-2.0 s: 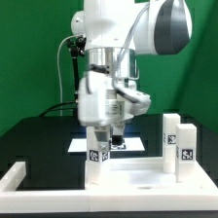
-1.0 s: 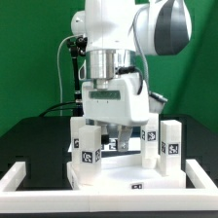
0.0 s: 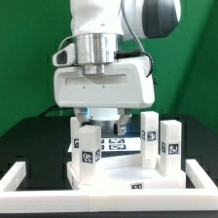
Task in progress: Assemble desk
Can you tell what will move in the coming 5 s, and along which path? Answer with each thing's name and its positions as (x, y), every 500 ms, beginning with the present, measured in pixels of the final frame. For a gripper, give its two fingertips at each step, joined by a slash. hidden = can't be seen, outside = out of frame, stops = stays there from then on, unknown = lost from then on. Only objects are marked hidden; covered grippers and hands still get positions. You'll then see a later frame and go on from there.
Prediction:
white desk leg: (90, 155) (90, 155) (88, 155) (87, 155) (91, 156) (97, 156) stops
white desk top: (126, 174) (126, 174) (125, 174) (126, 174) (137, 176) (142, 176) stops
white desk leg: (80, 146) (80, 146) (80, 146) (79, 146) (93, 146) (99, 145) stops
white desk leg: (150, 140) (150, 140) (150, 140) (149, 140) (168, 143) (175, 143) (175, 145) stops
white desk leg: (171, 148) (171, 148) (170, 148) (170, 148) (182, 154) (187, 156) stops
robot gripper: (118, 135)/(86, 132) (104, 141)/(65, 139) (93, 143)/(70, 141) (90, 143)/(73, 141) (83, 146)/(83, 139) (84, 146)/(93, 139) (97, 149)/(96, 137) (105, 149)/(85, 135) (121, 142)/(80, 136) (112, 132)/(70, 133) (110, 131)/(69, 133)

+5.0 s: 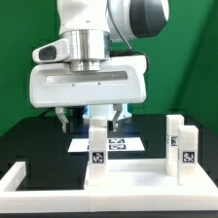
white desk leg: (98, 156) (93, 156) (88, 156) (89, 156) (91, 157) (93, 157) (95, 157) (95, 157) (94, 157) (91, 157) (87, 158)
white desk top: (143, 177) (138, 177) (133, 177) (134, 177) (137, 177) (139, 177) (141, 177) (141, 177) (141, 177) (139, 177) (136, 175)
white desk leg: (98, 146) (94, 146) (90, 146) (91, 146) (93, 146) (95, 146) (96, 146) (97, 146) (97, 146) (95, 146) (92, 146)
white desk leg: (175, 145) (170, 145) (166, 145) (166, 145) (170, 145) (172, 145) (173, 145) (174, 145) (174, 145) (172, 145) (169, 141)
white desk leg: (188, 156) (182, 156) (177, 155) (178, 155) (182, 156) (183, 156) (185, 156) (186, 156) (185, 156) (183, 156) (179, 152)
robot gripper: (110, 131)/(69, 133) (105, 136)/(73, 136) (98, 141)/(77, 140) (95, 142)/(78, 140) (91, 144)/(86, 139) (101, 145)/(89, 139) (110, 145)/(92, 138) (113, 145)/(91, 139) (107, 143)/(86, 140) (103, 143)/(87, 140) (99, 145)/(90, 140)

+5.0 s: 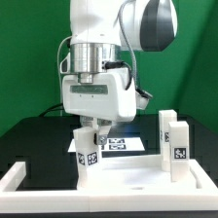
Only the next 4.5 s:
white desk leg: (87, 158) (88, 157) (91, 157) (91, 157) (91, 157) (92, 157) (93, 157) stops
white desk top: (136, 175) (136, 176) (136, 177) (136, 177) (137, 177) (138, 177) (139, 177) stops
white desk leg: (92, 146) (92, 146) (93, 146) (93, 146) (93, 146) (94, 146) (95, 146) (97, 146) stops
white desk leg: (169, 141) (169, 142) (168, 145) (168, 145) (169, 145) (171, 145) (172, 145) stops
white desk leg: (179, 152) (180, 153) (181, 155) (181, 155) (181, 155) (182, 155) (183, 156) stops
robot gripper: (99, 145)/(90, 140) (100, 145)/(88, 140) (104, 146)/(87, 139) (106, 144)/(89, 138) (104, 143)/(91, 138) (100, 144)/(98, 139) (98, 146)/(108, 143) (105, 149)/(120, 145) (114, 130)/(133, 126) (120, 111)/(140, 110)

